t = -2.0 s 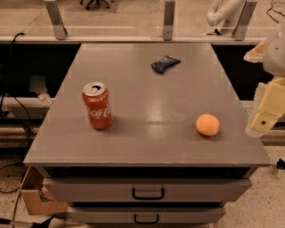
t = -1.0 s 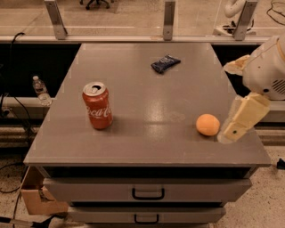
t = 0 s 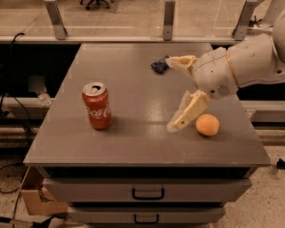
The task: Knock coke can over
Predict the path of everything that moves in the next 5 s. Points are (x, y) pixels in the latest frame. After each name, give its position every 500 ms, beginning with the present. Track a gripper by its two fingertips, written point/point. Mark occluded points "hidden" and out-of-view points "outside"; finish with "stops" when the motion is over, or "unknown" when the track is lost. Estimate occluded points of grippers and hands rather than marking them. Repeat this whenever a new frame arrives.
red Coca-Cola can: (98, 106) (98, 106) (98, 106) (98, 106) (98, 106) (98, 106) (98, 106) (96, 104) (96, 101) (98, 89) (96, 83)
robot gripper: (170, 129)/(167, 61) (164, 129)/(162, 63) (146, 131)/(146, 67) (126, 133)/(126, 69) (114, 134)/(112, 73) (106, 134)/(104, 76) (101, 133)/(98, 77) (92, 121)/(94, 85) (90, 113)/(94, 86) (96, 103)/(96, 75) (100, 99)/(93, 70)

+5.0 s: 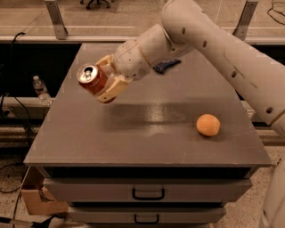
red Coca-Cola can: (96, 83) (95, 92) (94, 100) (92, 107) (91, 111) stops
robot gripper: (100, 99)/(93, 70) (101, 106)/(89, 78) (101, 114)/(85, 87) (100, 119)/(82, 93) (100, 121)/(81, 97) (100, 121)/(80, 97) (99, 121)/(80, 97) (103, 123)/(77, 96) (115, 127)/(67, 91) (117, 127)/(69, 91) (125, 122)/(78, 85)

